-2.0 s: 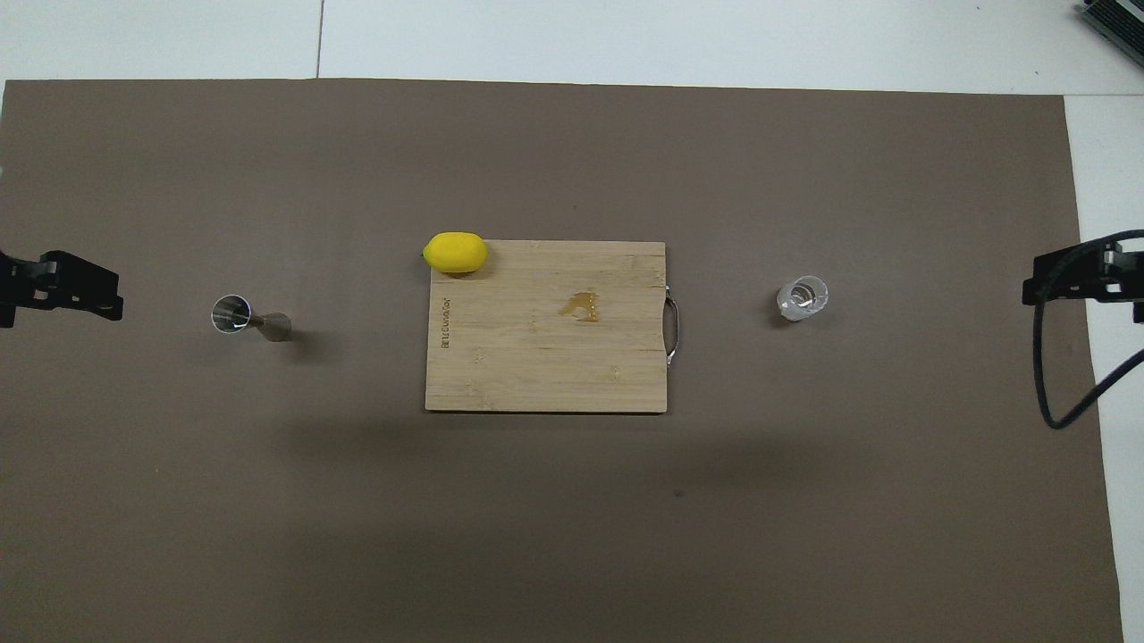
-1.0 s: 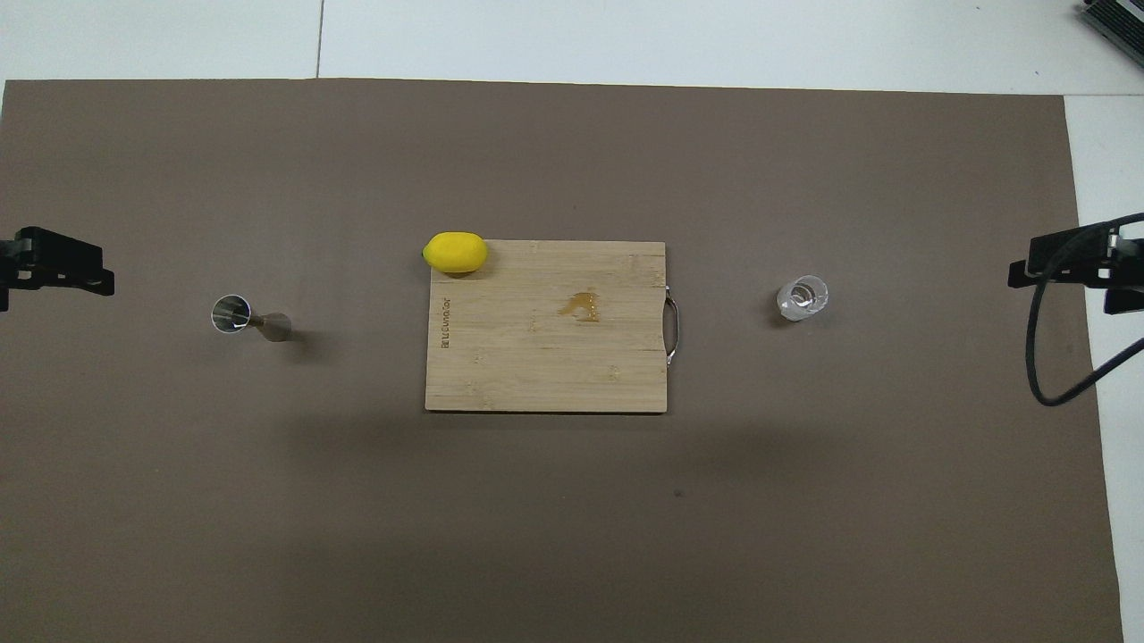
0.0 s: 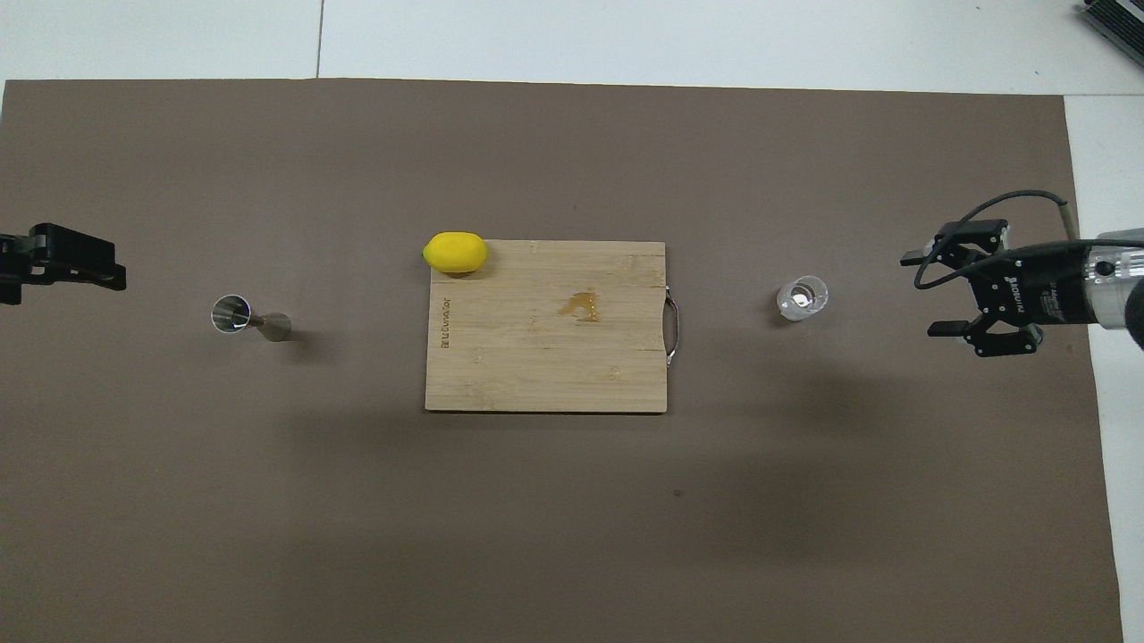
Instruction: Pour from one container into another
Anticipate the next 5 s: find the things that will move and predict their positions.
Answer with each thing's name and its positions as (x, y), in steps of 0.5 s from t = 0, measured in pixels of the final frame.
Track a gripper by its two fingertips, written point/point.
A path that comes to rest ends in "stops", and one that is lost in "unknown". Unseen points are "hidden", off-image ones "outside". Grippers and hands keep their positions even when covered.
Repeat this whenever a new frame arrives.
small clear glass: (803, 298) (803, 298) (803, 298) (803, 298) (803, 298) (803, 298) (803, 298) (803, 298) (807, 286) (819, 263) (831, 235)
robot's left gripper: (112, 277)/(13, 291) (94, 293)/(4, 305) (107, 308)/(43, 313) (136, 303)/(91, 299) (154, 289)/(120, 267) (173, 305)/(152, 265) (183, 350)/(184, 289) (203, 384)/(210, 315) (210, 366)/(206, 299) (227, 354)/(219, 289) (246, 352)/(239, 287)
robot's right gripper: (923, 324)/(904, 258) (888, 330)/(892, 257) (875, 344)/(874, 275) (865, 341)/(865, 278) (843, 335)/(844, 275) (818, 321)/(820, 262) (807, 318)/(810, 260) (800, 315)/(802, 262) (794, 307)/(796, 268) (800, 287)/(802, 255) (824, 252)/(829, 216)

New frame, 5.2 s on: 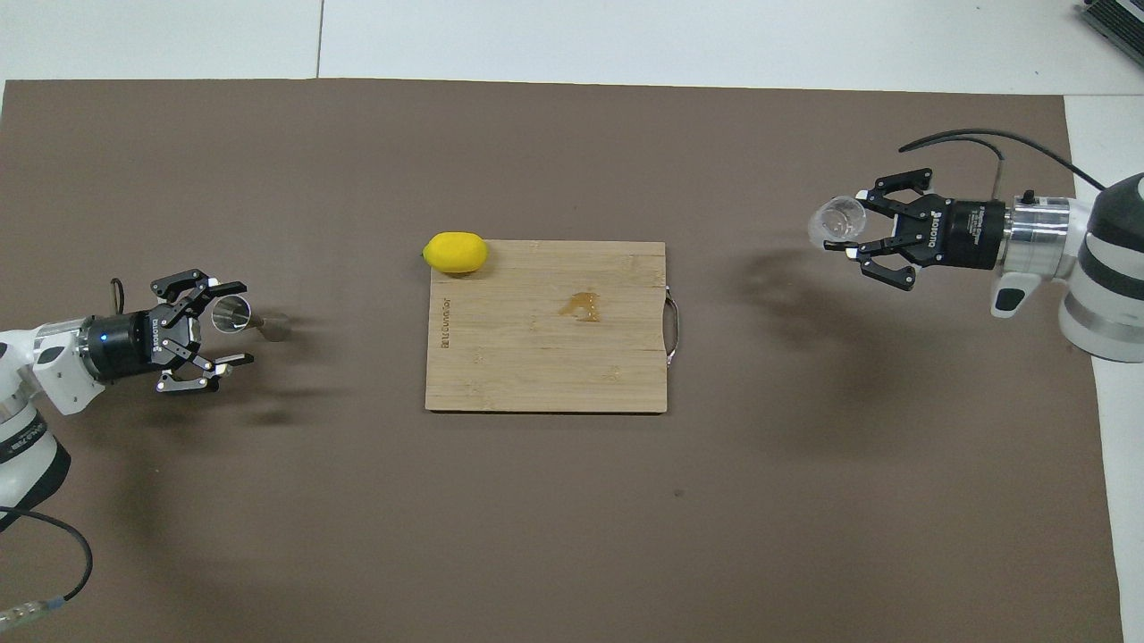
metal jigger: (248, 320) (248, 320) (248, 320) (248, 320) (249, 320) (250, 321) (250, 320) (249, 318) (252, 318) (278, 314) (316, 307)
small clear glass: (836, 223) (828, 209) (817, 219) (815, 236) (816, 245) stops
robot's left gripper: (248, 353)/(241, 288) (248, 354)/(242, 289) (241, 353)/(234, 288) (240, 350)/(234, 290) (237, 339)/(231, 292) (237, 335)/(232, 294) (235, 329)/(230, 293) (235, 329)/(230, 293) (236, 329)/(230, 293) (256, 327)/(252, 291) (305, 319)/(305, 280)
robot's right gripper: (825, 242)/(831, 205) (815, 227)/(824, 190) (807, 229)/(815, 192) (803, 254)/(811, 215) (801, 266)/(809, 228) stops

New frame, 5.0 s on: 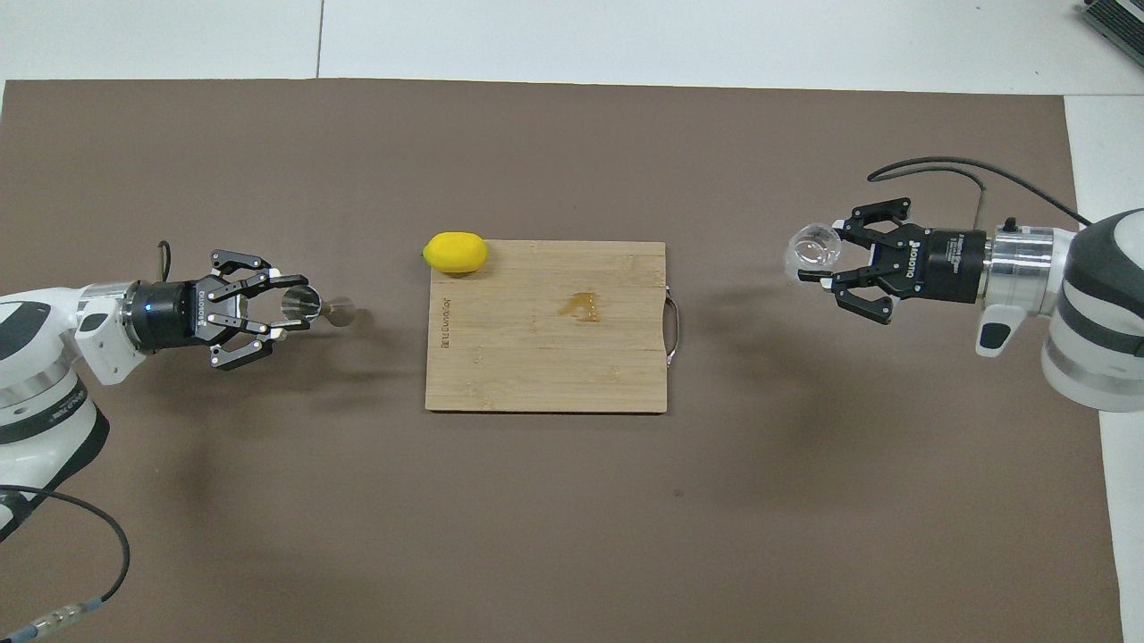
metal jigger: (316, 307) (383, 294) (466, 288) (545, 294) (594, 309) (591, 322) stops
small clear glass: (812, 252) (812, 252) (813, 252) (816, 253) (817, 255) (817, 255) (812, 257) (794, 264) (745, 282) (738, 288) (713, 303)
robot's left gripper: (306, 318)/(305, 280) (367, 303)/(366, 263) (466, 296)/(461, 257) (572, 299)/(560, 262) (615, 320)/(600, 284) (604, 330)/(589, 295) (601, 331)/(586, 297) (604, 332)/(589, 297) (597, 336)/(576, 288) (577, 333)/(547, 272) (523, 333)/(496, 271)
robot's right gripper: (798, 270)/(806, 234) (798, 271)/(806, 234) (799, 272)/(807, 235) (802, 272)/(810, 235) (802, 275)/(810, 238) (802, 275)/(809, 238) (799, 276)/(807, 239) (772, 283)/(777, 245) (738, 300)/(740, 261) (728, 309)/(729, 270) (697, 325)/(696, 285)

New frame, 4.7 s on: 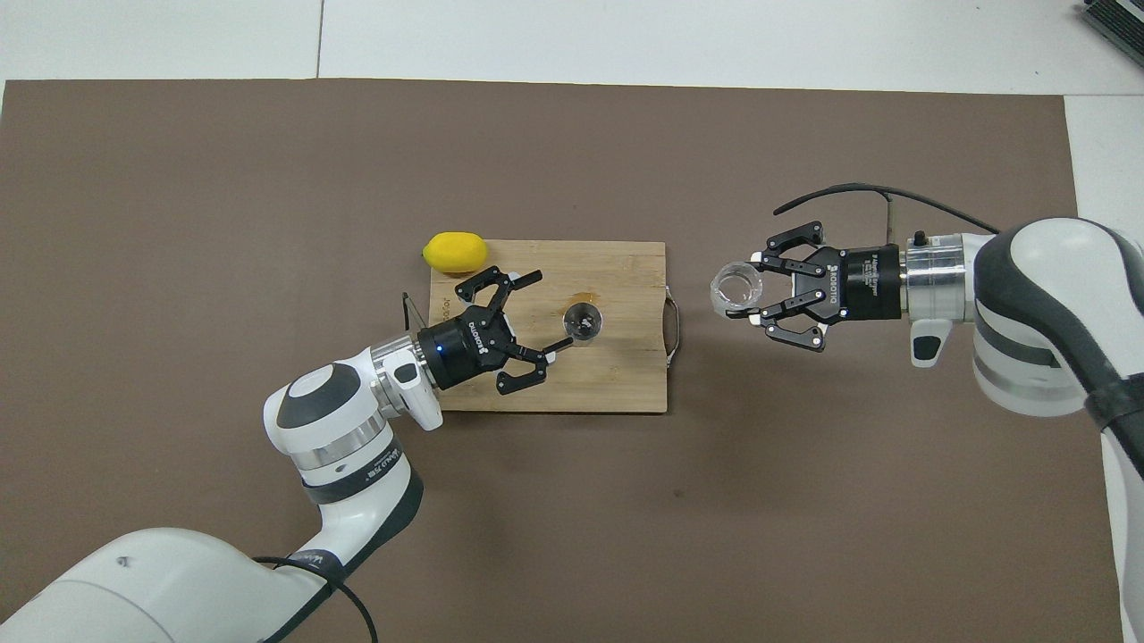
small clear glass: (737, 289) (693, 314) (656, 336) (651, 323) (637, 316) (622, 317) (620, 316) (614, 316) (616, 313) (625, 310) (616, 312)
robot's left gripper: (559, 333)/(530, 272) (480, 336)/(456, 272) (390, 369)/(375, 300) (297, 425)/(301, 353) (240, 443)/(259, 370) (182, 449)/(210, 377) (136, 430)/(161, 360) (89, 411)/(105, 338) (67, 383)/(68, 308) (84, 367)/(53, 298) (35, 374)/outside
robot's right gripper: (724, 311)/(725, 272) (679, 343)/(674, 303) (656, 359)/(650, 319) (649, 350)/(645, 311) (637, 339)/(635, 299) (623, 337)/(621, 298) (624, 340)/(622, 302) (616, 335)/(615, 296) (623, 332)/(620, 294) (633, 324)/(630, 285) (624, 332)/(620, 293)

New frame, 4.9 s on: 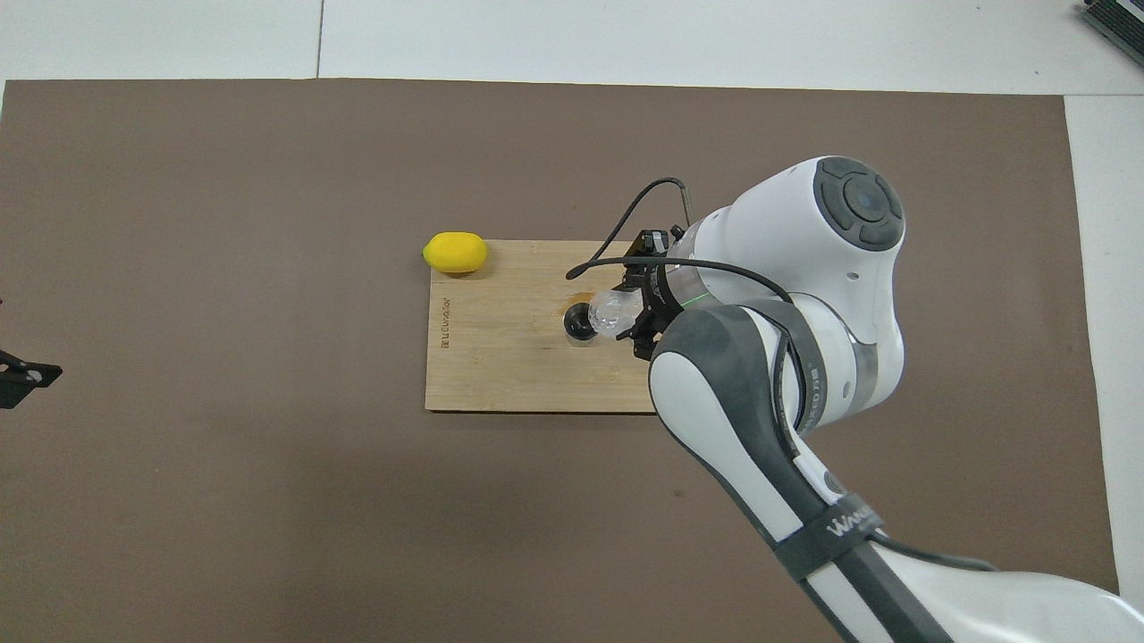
robot's left gripper: (43, 373)/outside (56, 355)/outside (102, 333)/(4, 327) (93, 331)/outside (99, 337)/(1, 336) (113, 334)/(19, 334) (143, 315)/(55, 317) (102, 320)/(7, 324) (88, 324)/outside (78, 307)/outside (65, 303)/outside

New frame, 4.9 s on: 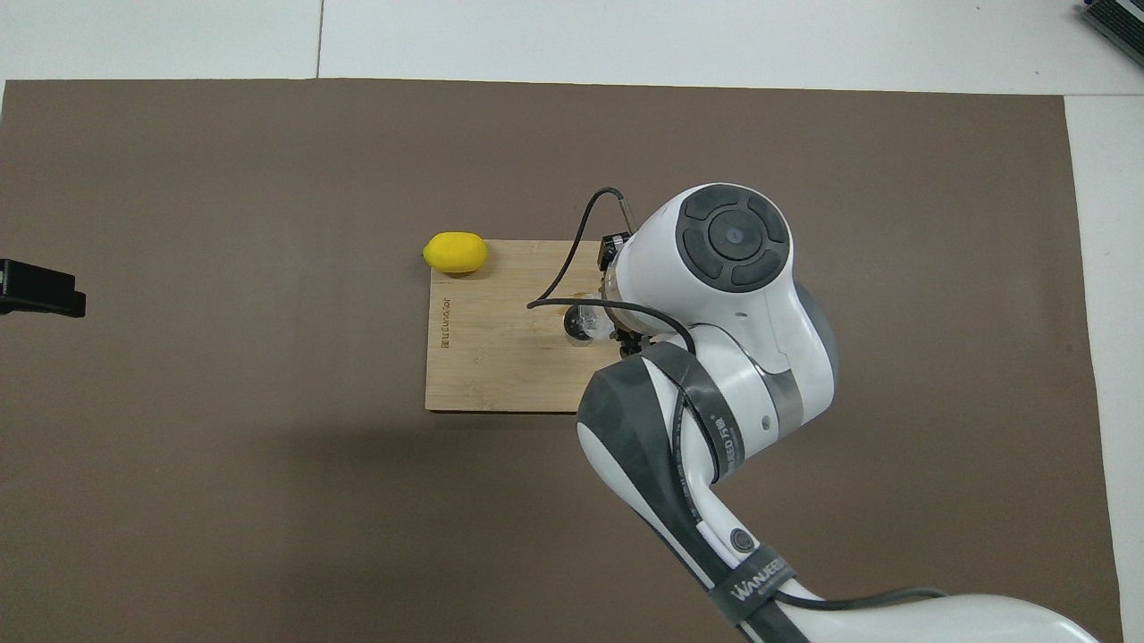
small clear glass: (599, 320) (599, 313) (649, 264) (730, 243) (756, 259) (781, 275) (792, 285) (789, 290) (788, 296) stops
robot's left gripper: (71, 303)/outside (61, 303)/outside (64, 303)/outside (66, 303)/outside (66, 303)/outside (66, 303)/outside (66, 303)/outside (69, 303)/outside (119, 303)/(16, 303) (127, 303)/(25, 302) (131, 303)/(28, 301)
robot's right gripper: (619, 329)/(609, 290) (613, 324)/(605, 285) (640, 294)/(636, 253) (744, 268)/(743, 227) (821, 268)/(827, 229) (801, 285)/(806, 250) (783, 303)/(787, 268) (779, 302)/(786, 268) (779, 308)/(786, 275) (782, 315)/(789, 282) (791, 332)/(801, 271)

